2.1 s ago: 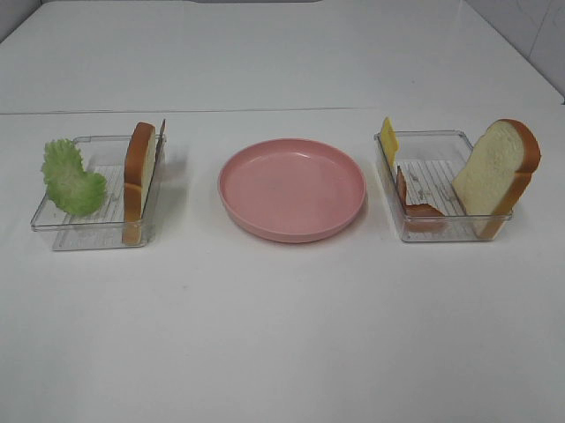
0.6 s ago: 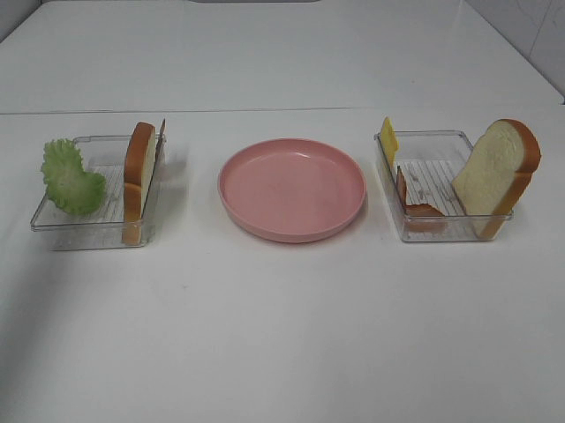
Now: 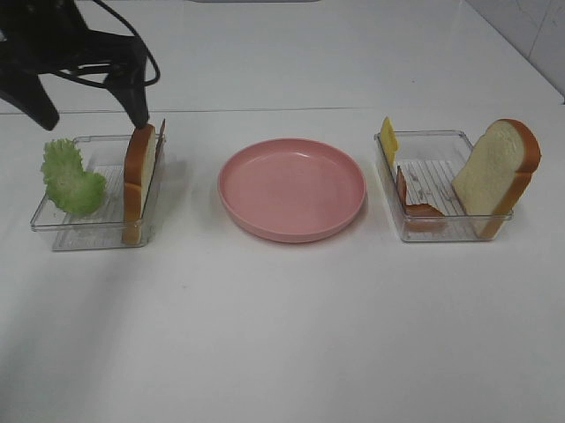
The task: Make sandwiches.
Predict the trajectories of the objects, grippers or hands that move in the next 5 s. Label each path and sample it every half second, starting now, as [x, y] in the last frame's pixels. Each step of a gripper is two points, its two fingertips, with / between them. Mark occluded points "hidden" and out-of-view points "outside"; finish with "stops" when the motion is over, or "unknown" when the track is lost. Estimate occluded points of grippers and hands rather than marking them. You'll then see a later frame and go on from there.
white bread slice: [139, 182] [139, 182] [139, 182] [134, 178] [130, 174] [106, 138] [188, 108] [290, 157] [313, 174] [307, 181] [295, 188]
left gripper: [51, 130]/[142, 128] [103, 158]/[186, 160] [103, 169]/[171, 177] [109, 160]/[155, 167] [115, 151]/[139, 158] [87, 109]/[115, 117] [166, 87]/[192, 89] [275, 140]/[293, 139] [297, 157]/[314, 156] [277, 154]/[310, 152] [242, 143]/[302, 140]

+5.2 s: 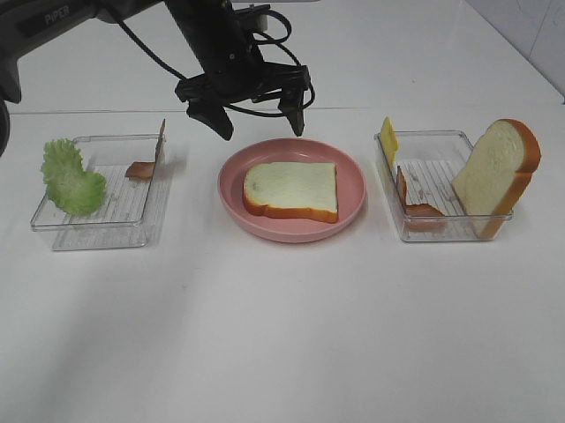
green lettuce leaf: [72, 178] [72, 178] [72, 178] [72, 178] [72, 178] [72, 178] [72, 178] [71, 174] [100, 112] [138, 35] [228, 50]
left gripper: [228, 139]/[299, 136] [121, 97]/[202, 95] [19, 108]/[93, 107] [5, 139]/[70, 138] [13, 159]/[79, 159] [32, 171]/[70, 172] [40, 171]/[63, 172] [46, 165]/[57, 166] outside outside [269, 73]/[277, 75]

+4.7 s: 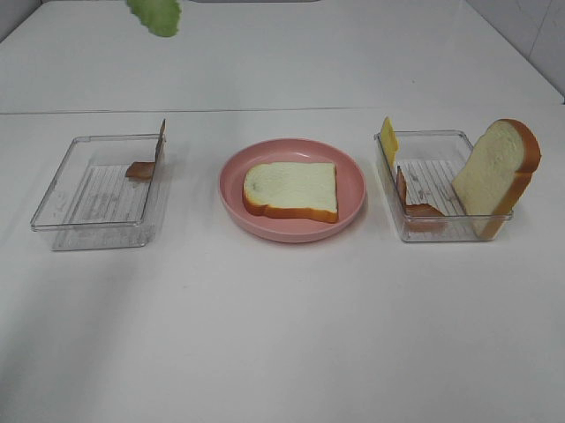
green lettuce leaf: [153, 4] [279, 80] [317, 146] [312, 159] [307, 170] [299, 177] [289, 182] stops
left gripper: outside [269, 73]/[277, 75] [310, 141]/[316, 141] [303, 153]/[309, 154] [294, 165]/[300, 165] [274, 171]/[290, 171] [240, 160]/[302, 158] [203, 104]/[277, 103] [109, 69]/[185, 70] [108, 91]/[178, 92] [119, 113]/[181, 114]

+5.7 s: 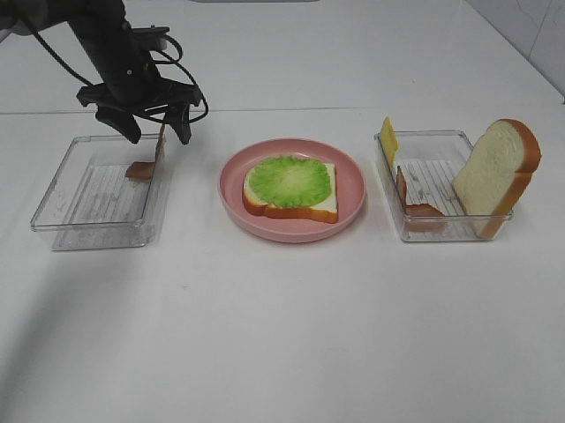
brown bacon strip: [152, 155] [152, 155] [151, 156] [150, 157] [150, 157] [150, 157] [150, 157] [150, 157] [151, 155] [153, 152] [169, 145]
left gripper: [135, 143]/[185, 144] [137, 152]/[182, 152] [145, 152]/[173, 152] [154, 152]/[164, 152] [155, 152]/[162, 152] [155, 152]/[162, 152] [155, 152]/[162, 152] [155, 152]/[162, 152] [160, 148]/[166, 148] [165, 143]/[173, 143] [178, 136]/[185, 136]

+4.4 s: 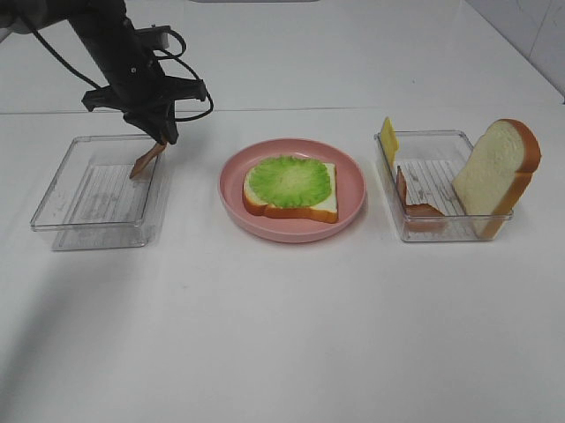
brown bacon strip: [153, 152] [155, 150] [225, 125] [273, 125] [307, 142] [328, 158] [307, 170] [303, 173] [291, 179] stops
left gripper: [165, 144]/[173, 144] [166, 142]/[173, 142] [225, 112]/[232, 111] [267, 110]/[274, 109] [297, 128]/[304, 127] [313, 146]/[320, 145] [284, 158]/[290, 157] [270, 154]/[290, 155] [205, 126]/[277, 137] [110, 83]/[186, 92] [2, 53]/[71, 52]

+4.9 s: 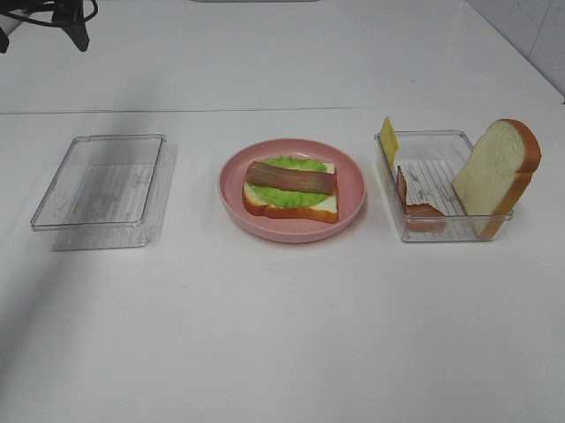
left gripper: [3, 52]/[84, 51] [0, 55]/[21, 54] outside outside outside outside outside outside outside outside outside
right gripper: outside outside outside outside outside outside outside outside [495, 121]/[563, 119] [429, 144]/[501, 141] [381, 171]/[451, 164]

